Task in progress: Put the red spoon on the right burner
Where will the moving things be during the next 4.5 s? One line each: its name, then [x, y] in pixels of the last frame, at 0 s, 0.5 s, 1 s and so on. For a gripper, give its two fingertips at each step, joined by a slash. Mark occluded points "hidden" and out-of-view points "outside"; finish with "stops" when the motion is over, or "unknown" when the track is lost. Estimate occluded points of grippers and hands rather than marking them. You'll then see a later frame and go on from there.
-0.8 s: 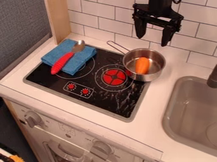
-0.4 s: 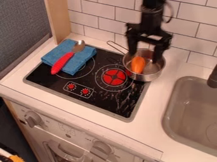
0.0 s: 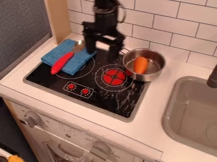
red-handled spoon: [67, 57] [67, 57] [67, 57] [67, 57] [68, 57] [68, 57] [68, 57] [82, 68] [96, 79] [108, 88]
black robot gripper: [91, 53]/[112, 62] [65, 52]/[84, 61] [55, 56]/[73, 64] [52, 60]/[69, 67] [54, 62]/[68, 67] [55, 63]/[67, 67] [57, 64]/[67, 66] [71, 76]/[82, 79] [85, 89]/[96, 91] [97, 99]/[108, 101]

